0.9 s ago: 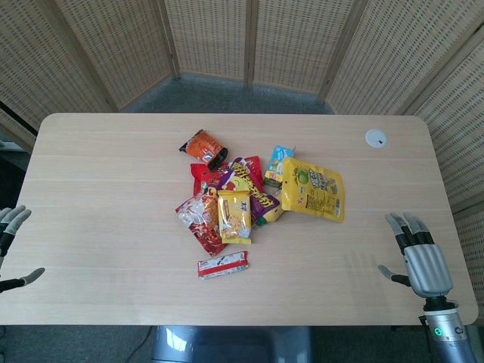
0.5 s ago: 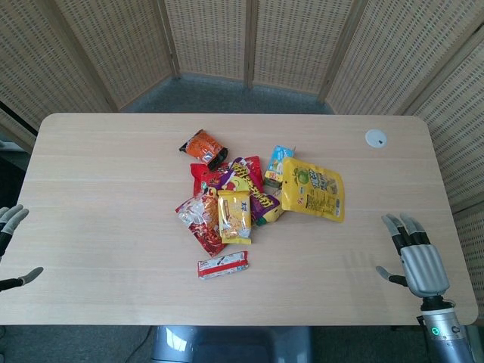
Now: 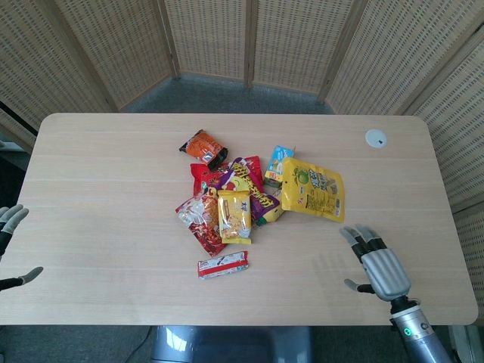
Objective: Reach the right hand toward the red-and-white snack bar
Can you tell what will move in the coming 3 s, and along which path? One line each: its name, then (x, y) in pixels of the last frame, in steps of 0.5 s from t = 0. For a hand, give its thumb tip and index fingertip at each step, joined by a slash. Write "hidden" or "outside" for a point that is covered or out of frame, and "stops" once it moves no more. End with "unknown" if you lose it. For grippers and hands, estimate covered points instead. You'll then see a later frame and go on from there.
red-and-white snack bar: (223, 265) (223, 265) (223, 265) (223, 265) (223, 265) (226, 278) (224, 275)
right hand: (345, 281)/(340, 229) (296, 305)/(279, 258) (262, 310)/(237, 266) (245, 300)/(221, 258) (237, 292)/(218, 259) (234, 291)/(228, 271) (233, 289)/(226, 269)

